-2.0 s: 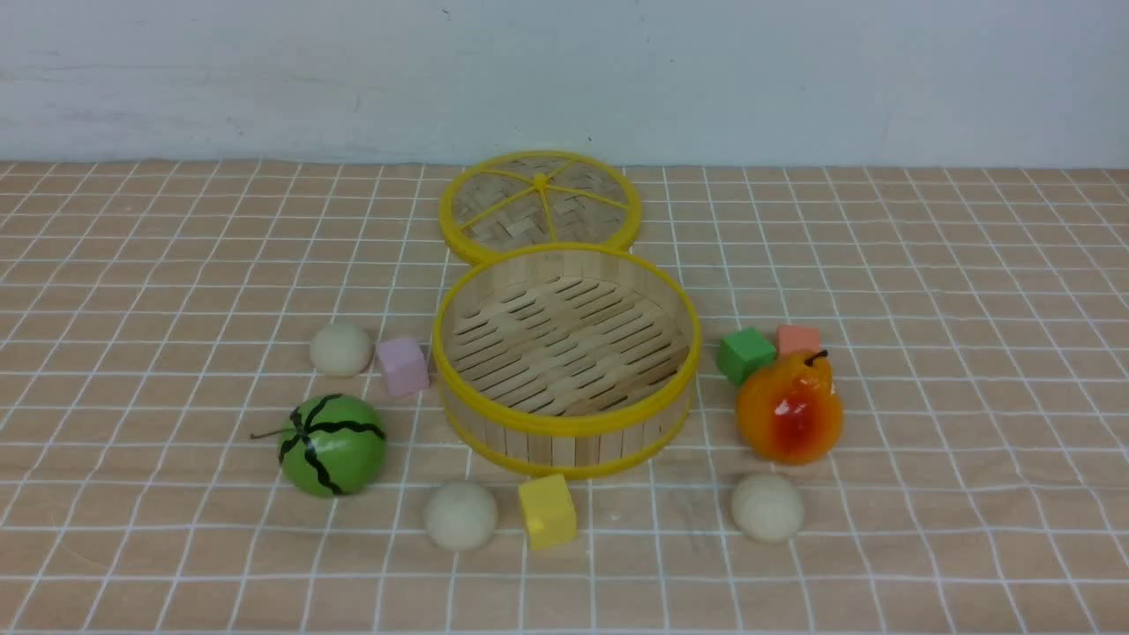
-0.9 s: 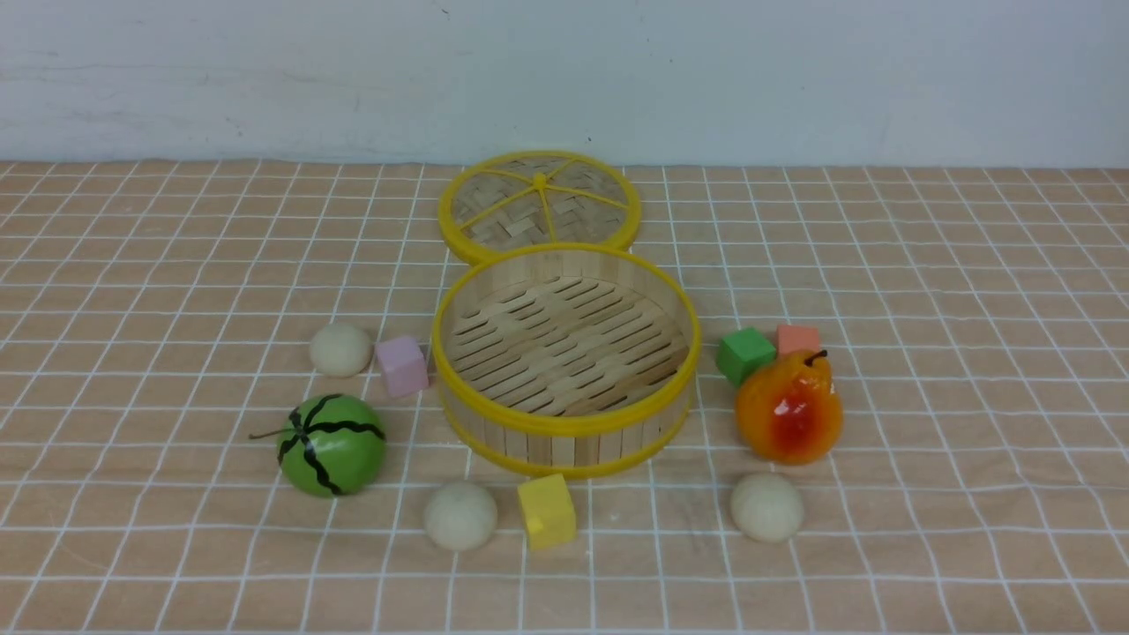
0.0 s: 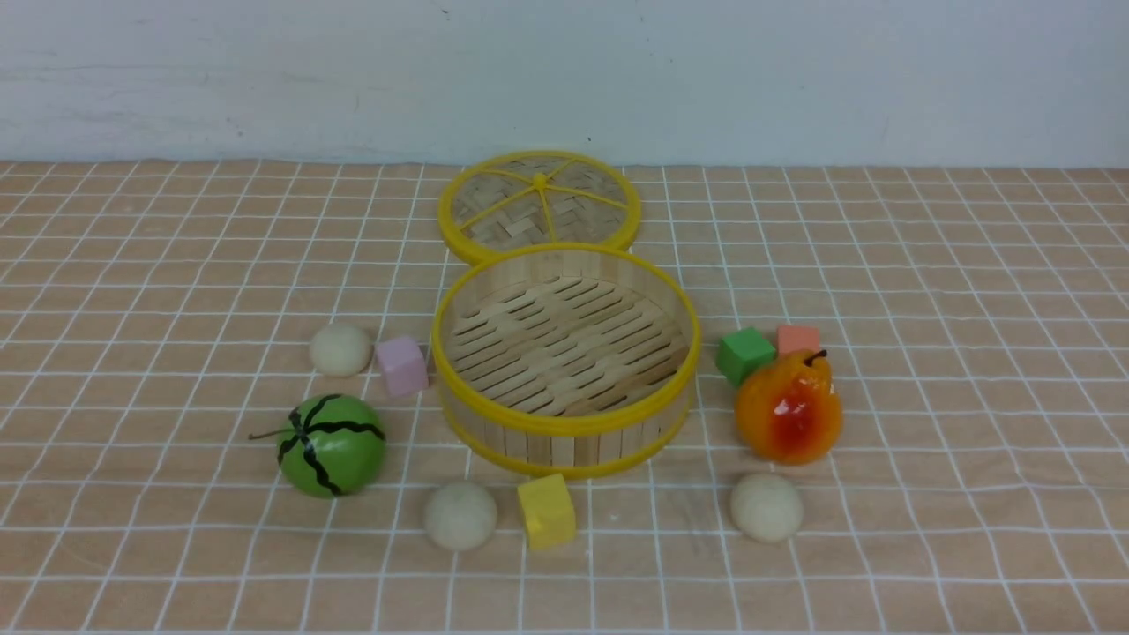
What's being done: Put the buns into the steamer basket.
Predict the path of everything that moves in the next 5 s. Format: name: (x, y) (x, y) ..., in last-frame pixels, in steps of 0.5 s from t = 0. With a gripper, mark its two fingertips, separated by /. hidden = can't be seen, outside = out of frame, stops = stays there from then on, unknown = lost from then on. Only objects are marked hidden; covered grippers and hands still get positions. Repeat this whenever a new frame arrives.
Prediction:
white bun: (341, 349) (341, 349) (341, 349) (339, 349) (338, 349) (337, 349) (437, 329) (518, 313) stops
robot's left gripper: outside outside (181, 301)/(196, 298) (324, 301)/(351, 300) (326, 312)/(356, 314) (337, 325)/(337, 325) (455, 231)/(456, 230) (509, 292)/(532, 288) (421, 185)/(476, 187) (384, 336)/(436, 347) (468, 463)/(510, 480)

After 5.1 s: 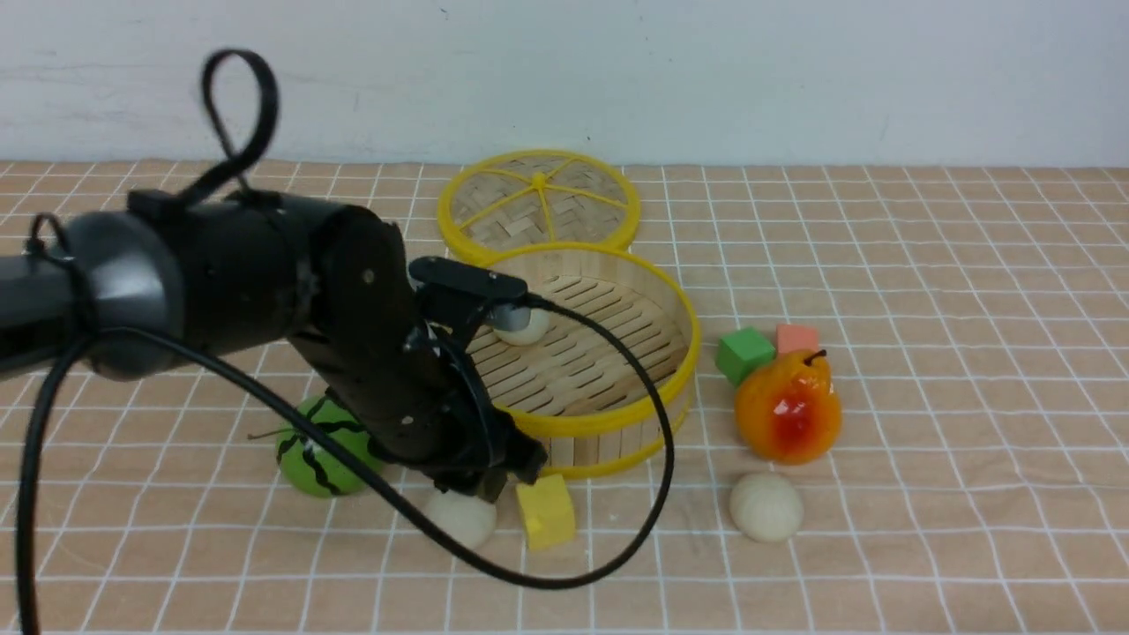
white bun: (460, 515) (460, 515) (464, 466) (496, 432) (528, 398) (539, 392) stops
robot's left gripper: (460, 474)/(502, 491) (456, 493)/(492, 511) (470, 452)/(471, 452) (538, 341)/(540, 342) (522, 379)/(561, 394) (478, 323)/(533, 340) (280, 264)/(280, 264) (145, 486)/(145, 486) (132, 398)/(132, 398) (56, 313)/(56, 313) outside

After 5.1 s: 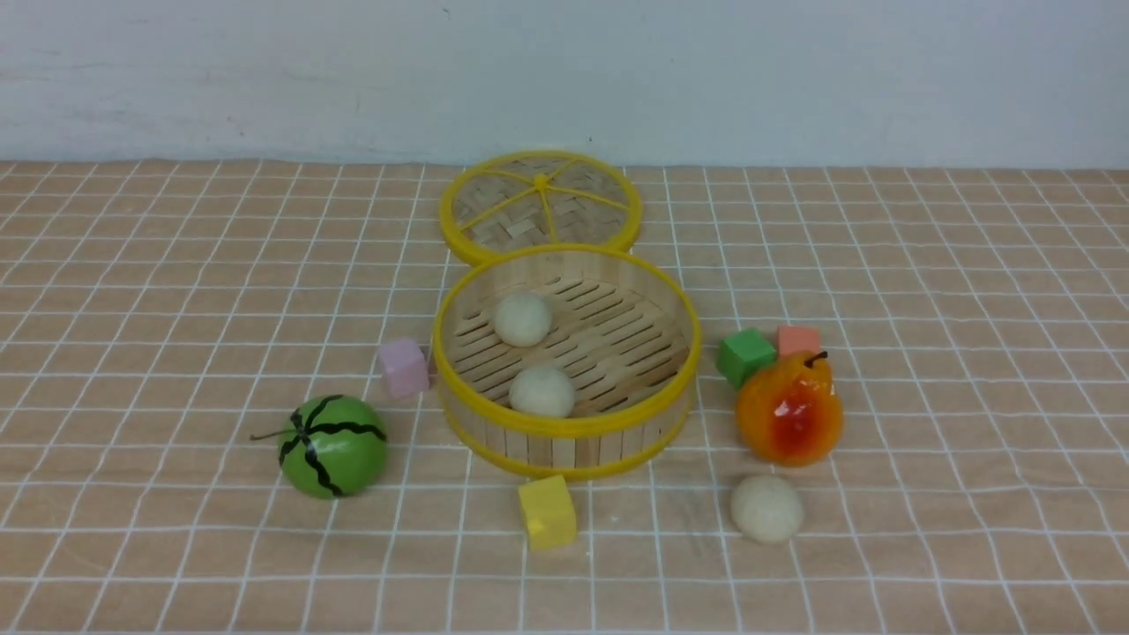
white bun: (767, 506) (767, 506) (767, 506) (767, 506) (767, 506) (767, 506) (767, 506) (767, 506) (767, 508) (766, 509) (734, 450)
robot's right gripper: outside outside outside outside outside outside (967, 423)/(1006, 432) (760, 451)/(795, 442) (757, 479)/(791, 471) (744, 489)/(772, 483) (745, 471)/(747, 470)

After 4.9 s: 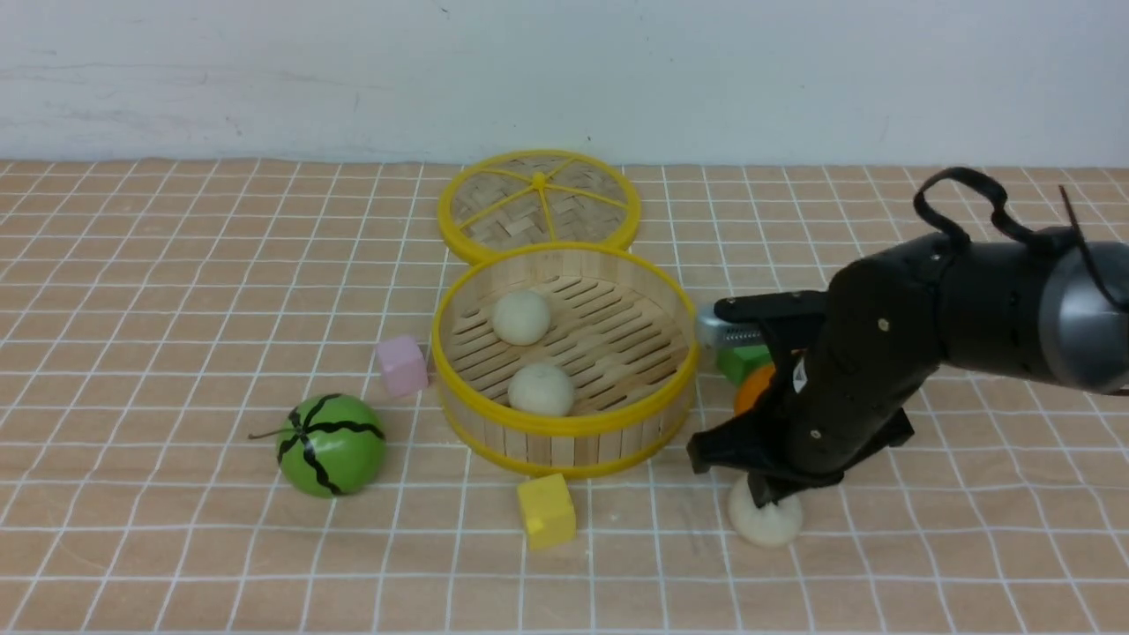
white bun: (766, 510) (656, 319) (617, 353) stops
robot's right gripper: (753, 491)/(755, 490) (653, 268)/(655, 268) (616, 342)/(629, 342) (609, 280)/(659, 280) (702, 157)/(755, 150) (979, 92)/(981, 92) outside outside outside outside outside

